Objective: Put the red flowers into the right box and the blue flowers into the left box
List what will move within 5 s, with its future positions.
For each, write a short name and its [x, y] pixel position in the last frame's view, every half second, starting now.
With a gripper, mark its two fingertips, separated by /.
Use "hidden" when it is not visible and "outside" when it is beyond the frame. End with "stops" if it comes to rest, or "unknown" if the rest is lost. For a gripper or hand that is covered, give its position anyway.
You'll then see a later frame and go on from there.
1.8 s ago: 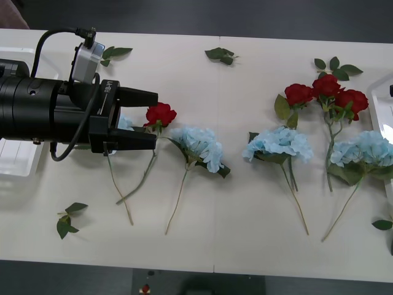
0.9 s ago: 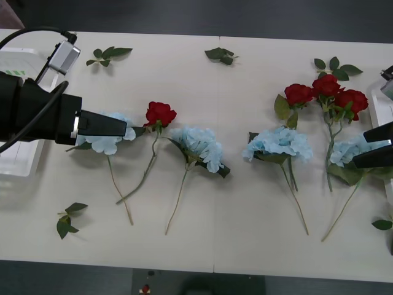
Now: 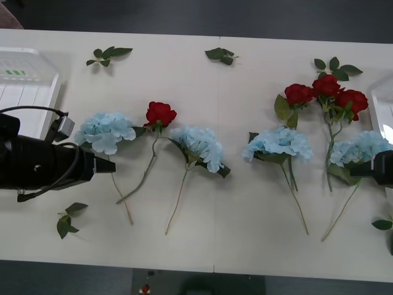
blue hydrangea: [109, 152] [109, 152] [109, 152] [109, 152] [109, 154] [108, 155] [98, 143] [44, 111] [2, 95] [9, 108] [10, 111]
blue hydrangea: [360, 171] [360, 171] [360, 171] [360, 171] [358, 169] [357, 168] [361, 150] [349, 111] [318, 70] [269, 43] [231, 25]
left gripper: [111, 168]/[115, 167] [113, 159]/[121, 157] [109, 159]/[120, 157] [103, 163]/[117, 161] [103, 165]/[112, 163] [102, 166]/[108, 166] [91, 155]/[94, 155] outside outside outside [50, 49]/[23, 73]
right gripper: [356, 172]/[350, 172] [362, 176]/[354, 176] [359, 184]/[346, 184] [359, 189]/[343, 189] [356, 188]/[345, 188] [354, 187]/[347, 187] [362, 173]/[358, 172] [345, 144]/[343, 144] [310, 114]/[308, 113] [269, 73]/[267, 72] [236, 41]/[234, 39]

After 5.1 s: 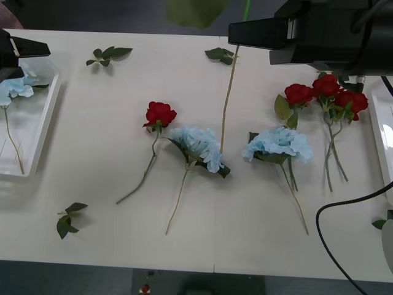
blue hydrangea: [224, 22] [215, 26] [215, 26] [217, 26] [218, 26] [218, 26] [190, 24] [95, 18] hidden hidden hidden
left gripper: [50, 49]/[23, 73] [114, 57]/[107, 87] [196, 109]/[177, 122] [247, 100]/[219, 112] [238, 108]/[225, 112] [232, 108]/[230, 110] [206, 96]/[205, 98] [114, 51]/[112, 53] outside outside outside
right gripper: [230, 35]/[228, 33] [215, 50]/[213, 49] [215, 50]/[213, 49] [215, 50]/[213, 49] [215, 50]/[213, 48] [217, 50]/[212, 48] [221, 52]/[210, 46] [232, 57]/[222, 50] [287, 78]/[279, 74] [339, 97]/[332, 95] [359, 106]/[351, 105]

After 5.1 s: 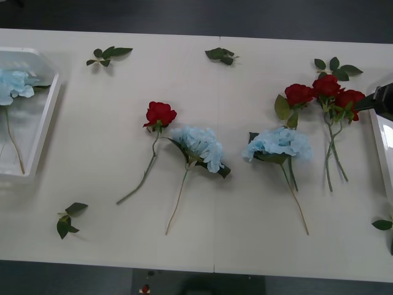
red rose: [152, 141] [152, 141] [152, 141] [152, 141] [152, 141] [152, 141] [152, 142] [148, 143] [166, 111] [184, 79] [213, 52]
red rose: [345, 127] [345, 127] [345, 127] [345, 127] [344, 127] [344, 127] [346, 123] [360, 108] hidden hidden hidden
left gripper: outside outside [78, 108]/[72, 110] [136, 135]/[127, 136] [168, 139]/[154, 140] [167, 141]/[151, 142] [164, 144]/[149, 144] [152, 146]/[149, 146] [170, 109]/[166, 110] [188, 73]/[184, 75] [217, 39]/[213, 42]
right gripper: [361, 107]/[354, 106] [356, 108]/[346, 107] [352, 116]/[341, 114] [347, 124]/[335, 123] [343, 127]/[329, 125] [338, 129]/[328, 128] [338, 127]/[332, 127] [356, 112]/[352, 112] outside outside outside

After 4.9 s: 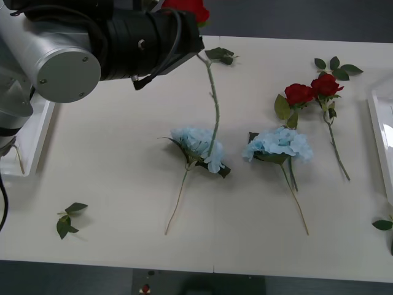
red rose: [198, 54] [276, 45] [321, 42] [326, 37] [325, 36] [325, 36] [325, 36] [325, 35] [328, 33] hidden hidden
left gripper: [202, 44]/[198, 47] [276, 20]/[272, 23] [325, 12]/[321, 15] [330, 5]/[325, 9] [329, 4]/[324, 7] [329, 4]/[324, 7] [329, 4]/[324, 7] [329, 4]/[324, 7] [331, 2]/[321, 9] [317, 8]/[302, 17] [298, 17]/[278, 26]
right gripper: outside outside outside outside outside [345, 75]/[335, 73] [325, 69]/[313, 66] [319, 65]/[311, 63] [317, 63]/[315, 61] outside outside

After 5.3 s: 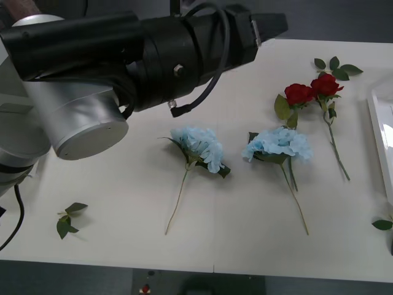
blue hydrangea: [195, 165] [195, 165] [195, 165] [195, 165] [195, 165] [195, 165] [195, 165] [193, 158] [138, 111] hidden hidden
red rose: [330, 115] [330, 115] [330, 115] [330, 115] [330, 115] [330, 115] [330, 115] [330, 115] [330, 115] [348, 105] [377, 89]
left gripper: [287, 22]/[264, 32] [235, 105]/[217, 110] [199, 157]/[185, 160] [197, 164]/[181, 166] [203, 168]/[183, 169] [201, 170]/[181, 170] [194, 171]/[182, 171] [185, 167]/[181, 167] [129, 123]/[125, 123] outside outside
right gripper: outside outside outside outside [379, 119]/[375, 118] [345, 128]/[335, 127] [323, 129]/[309, 128] [323, 127]/[308, 126] [325, 130]/[315, 129] [345, 122]/[339, 121] [376, 108]/[372, 107]

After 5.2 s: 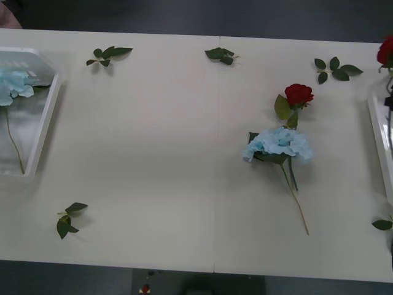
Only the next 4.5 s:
left gripper: outside outside outside [34, 82]/[36, 81] [112, 98]/[119, 96] [155, 108]/[176, 134] [163, 101]/[182, 134] [168, 96]/[185, 134] stops
right gripper: [388, 103]/[385, 101] outside outside outside [376, 109]/[369, 108] [319, 112]/[307, 111] [302, 118]/[287, 116] [293, 122]/[277, 121] [295, 125]/[286, 124] [296, 124]/[292, 124]

